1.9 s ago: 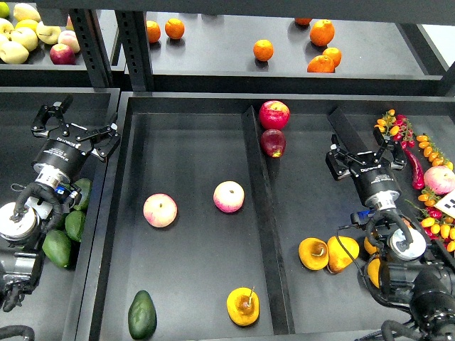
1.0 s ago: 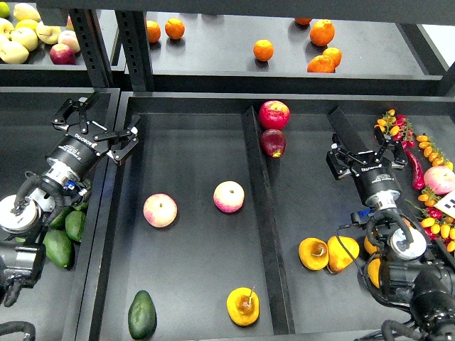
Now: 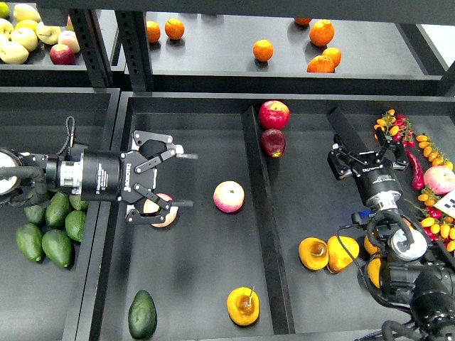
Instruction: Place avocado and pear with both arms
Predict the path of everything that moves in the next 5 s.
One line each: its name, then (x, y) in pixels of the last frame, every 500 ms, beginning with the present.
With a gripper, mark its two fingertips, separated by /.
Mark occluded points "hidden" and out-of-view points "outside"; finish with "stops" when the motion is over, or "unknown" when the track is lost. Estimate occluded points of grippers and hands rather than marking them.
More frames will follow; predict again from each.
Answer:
dark green avocado: (142, 315) (142, 315) (142, 315) (142, 315) (142, 315) (142, 315) (142, 317) (143, 319) (145, 321) (147, 316) (149, 307)
robot's left gripper: (196, 180)/(186, 220) (176, 250)/(146, 276) (186, 298)/(148, 312) (150, 306)/(112, 313) (146, 296)/(108, 303) (159, 295)/(122, 304) (159, 303)/(122, 312) (159, 313)/(121, 323) (160, 321)/(126, 330) (156, 313)/(132, 321) (154, 302)/(133, 310)
robot's right gripper: (378, 135)/(339, 139) (389, 136)/(350, 137) (389, 139)/(351, 140) (389, 141)/(351, 141) stops

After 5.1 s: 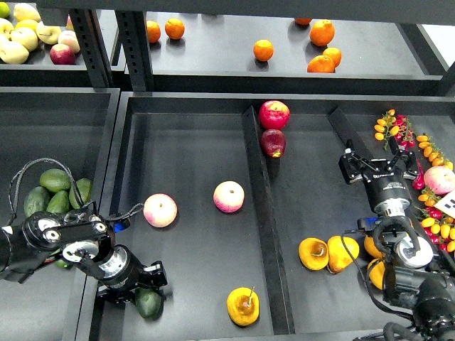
dark green avocado: (148, 301) (114, 274) (81, 247) (37, 252) (43, 262) (48, 272) (53, 273) stops
robot's left gripper: (154, 298)/(133, 305) (137, 251)/(116, 260) (88, 227)/(66, 239) (45, 245)/(19, 260) (36, 245)/(4, 265) (44, 233)/(7, 257) (59, 225)/(25, 250) (65, 224)/(32, 249) (72, 222)/(39, 247) (78, 223)/(46, 249) (82, 224)/(51, 250)
robot's right gripper: (390, 144)/(352, 144) (390, 146)/(352, 146) (390, 147)/(352, 147) (390, 149)/(351, 149) (389, 149)/(351, 150) (355, 138)/(318, 147) (279, 143)/(263, 179) (251, 191)/(255, 230) (239, 228)/(255, 263) (240, 255)/(261, 288) (252, 250)/(274, 282)

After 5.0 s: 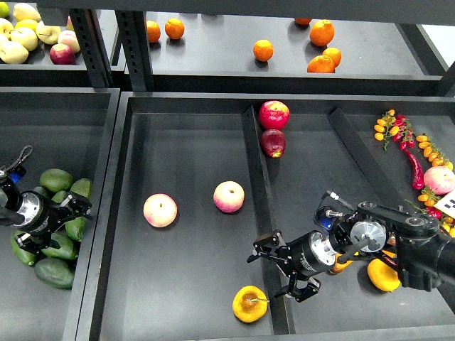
yellow pear: (250, 304) (250, 304) (250, 304) (250, 304) (250, 304) (250, 304) (250, 304) (249, 302) (254, 281) (282, 263) (319, 280)
robot's left gripper: (83, 223)/(52, 249) (85, 224)/(54, 250) (87, 228)/(56, 254) (91, 226)/(61, 253) (92, 226)/(61, 253) (92, 228)/(62, 254) (95, 231)/(64, 257) (95, 232)/(65, 258) (96, 230)/(67, 256) stops
robot's right gripper: (253, 253)/(276, 285) (246, 269)/(269, 301) (236, 277)/(260, 310) (241, 281)/(262, 311) (245, 282)/(263, 307) (247, 285)/(262, 305) (250, 286)/(257, 296) (253, 285)/(256, 291) (260, 260)/(263, 266) (294, 250)/(297, 257) (319, 265)/(323, 272)

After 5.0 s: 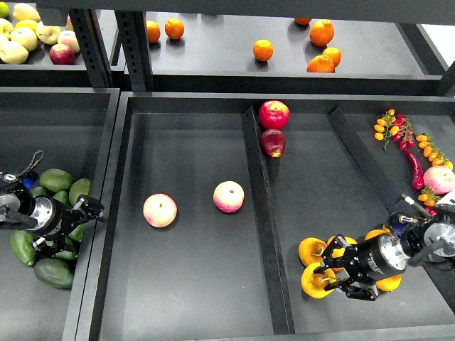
yellow pear: (318, 280) (327, 288) (331, 294) stops
robot's left gripper: (97, 226)/(67, 253) (97, 227)/(67, 253) (99, 226)/(70, 253) (100, 215)/(72, 243) (121, 176)/(102, 208) (177, 158)/(175, 196) (172, 127)/(191, 161) (146, 110)/(174, 138) (125, 101)/(157, 124) (98, 101)/(136, 118) (99, 134)/(137, 152)
robot's right gripper: (319, 265)/(323, 272) (330, 277)/(337, 290) (332, 274)/(342, 294) (331, 263)/(345, 289) (333, 224)/(344, 258) (328, 166)/(321, 203) (297, 122)/(272, 151) (331, 105)/(295, 118) (359, 100)/(320, 107) (362, 101)/(323, 107) (353, 120)/(315, 130)

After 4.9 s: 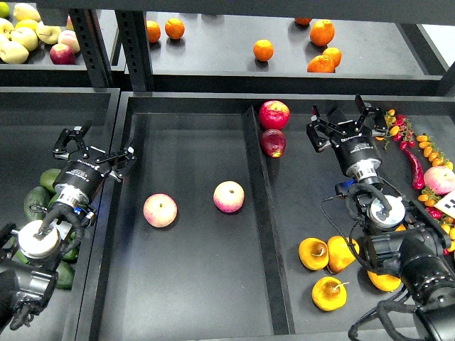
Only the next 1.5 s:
robot's left gripper: (100, 131)/(137, 148) (99, 153)/(137, 170) (102, 170)/(138, 187) (103, 174)/(140, 192)
robot's right gripper: (355, 112)/(316, 121) (345, 152)/(309, 162) (335, 171)/(300, 184) (332, 168)/(297, 181)

